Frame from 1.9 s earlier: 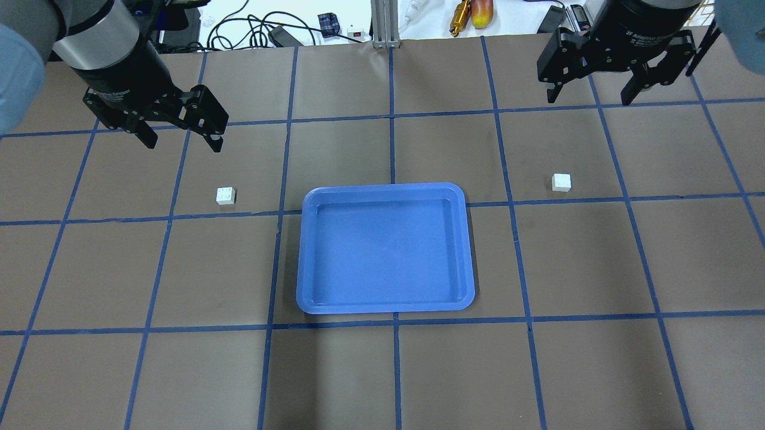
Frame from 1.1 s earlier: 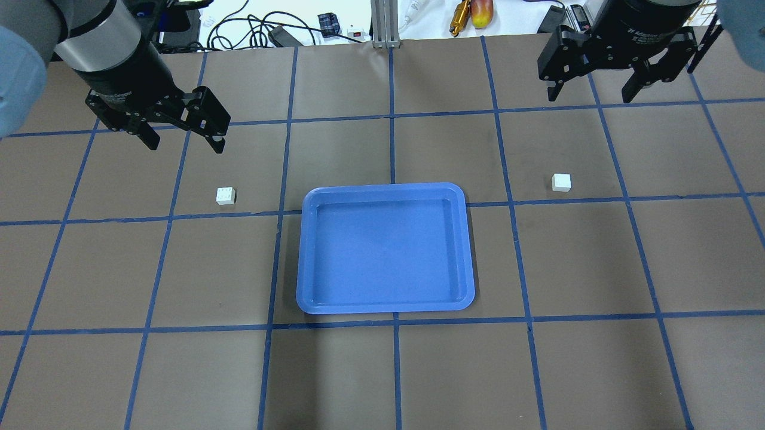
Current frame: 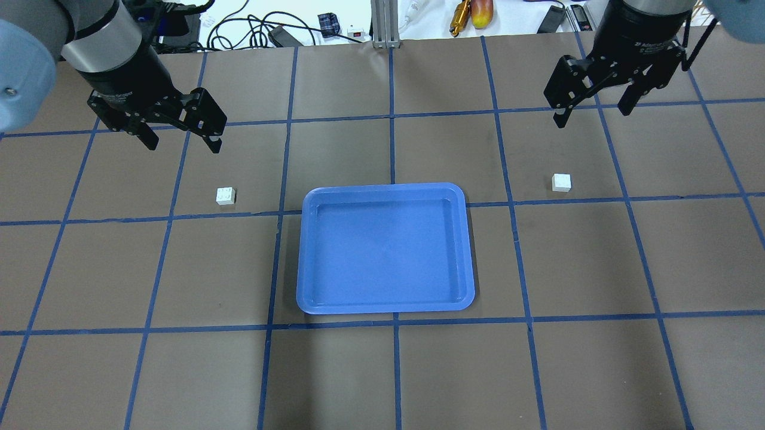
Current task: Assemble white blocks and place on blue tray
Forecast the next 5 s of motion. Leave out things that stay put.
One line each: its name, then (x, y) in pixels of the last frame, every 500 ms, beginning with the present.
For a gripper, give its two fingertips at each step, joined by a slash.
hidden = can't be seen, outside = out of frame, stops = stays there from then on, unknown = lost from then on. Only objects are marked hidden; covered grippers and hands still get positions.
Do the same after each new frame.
white block: (226, 196) (226, 196) (226, 196) (226, 196) (226, 196) (226, 196) (226, 196) (226, 194) (238, 177) (288, 181) (343, 210)
robot's left gripper: (160, 146)/(217, 148) (171, 142)/(218, 144) (188, 167)/(229, 169) (198, 175)/(237, 177) (203, 182)/(241, 183) (209, 195)/(246, 196) (213, 198)/(244, 198) (221, 197)/(236, 197) (229, 180)/(244, 180) (297, 180)/(313, 177) (361, 215)/(378, 212)
robot's right gripper: (561, 122)/(620, 111) (583, 119)/(624, 102) (613, 134)/(633, 108) (612, 159)/(622, 127) (594, 181)/(596, 144) (583, 197)/(581, 160) (576, 198)/(574, 163) (569, 201)/(567, 169) (565, 201)/(563, 172) (561, 190)/(561, 176) (559, 180)/(557, 166)

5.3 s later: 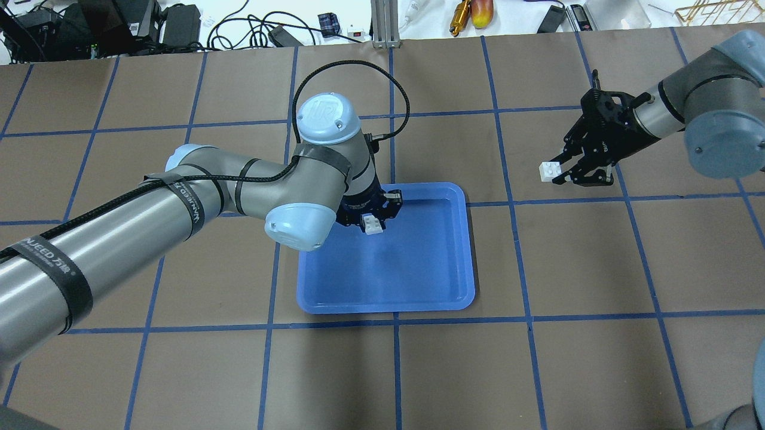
white block: (372, 225) (378, 239) (380, 251) stops
white block: (550, 171) (508, 175) (474, 190) (454, 202) (433, 206) (422, 224) (413, 241) (407, 241) (406, 242) (402, 245) (398, 248)
robot's left gripper: (366, 229)/(383, 226) (372, 243)/(388, 240) (366, 258)/(392, 254) (356, 251)/(391, 246) (338, 240)/(367, 235) (354, 251)/(354, 251) (366, 257)/(366, 257) stops
robot's right gripper: (552, 181)/(550, 165) (513, 184)/(508, 168) (477, 199)/(472, 183) (460, 211)/(455, 195) (438, 214)/(434, 198) (426, 240)/(423, 224) (418, 250)/(415, 234) (411, 249)/(409, 233) (410, 250)/(407, 234) (405, 253)/(403, 238) (401, 256)/(399, 240)

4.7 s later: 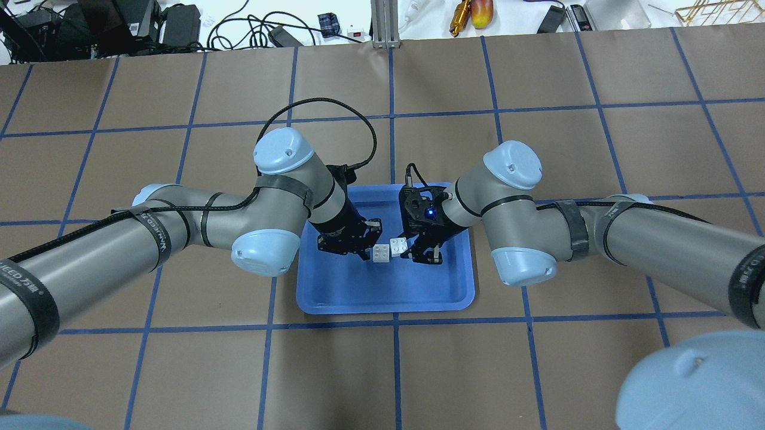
robot's left gripper: (368, 257)/(368, 257) (368, 255)/(368, 255) (368, 252)/(368, 251) (368, 251)/(369, 251) (368, 251)/(368, 251) (368, 255)/(369, 255) (371, 258)/(371, 258) (376, 258)/(376, 258) (370, 235)/(370, 235) (324, 195)/(324, 195) (247, 153)/(248, 153)
robot's right gripper: (403, 254)/(400, 239) (403, 257)/(401, 242) (404, 259)/(402, 243) (405, 265)/(401, 238) (407, 262)/(402, 221) (418, 231)/(414, 189) (454, 178)/(452, 134) (487, 149)/(489, 100) (530, 165)/(541, 116) (558, 165)/(585, 119) (562, 123)/(618, 93)

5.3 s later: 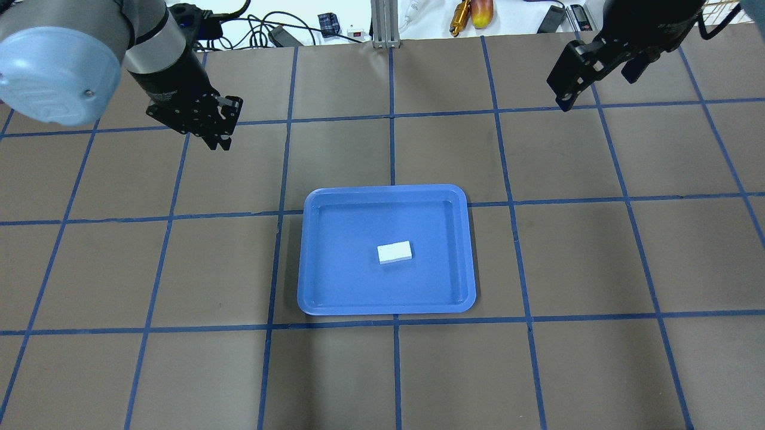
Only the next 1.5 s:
robot's left gripper: (220, 146)/(225, 146) (162, 126)/(218, 127) (158, 121)/(218, 122) (156, 113)/(217, 114)
robot's right gripper: (563, 105)/(624, 81) (558, 107)/(627, 97) (556, 107)/(626, 106) (551, 97)/(621, 98)

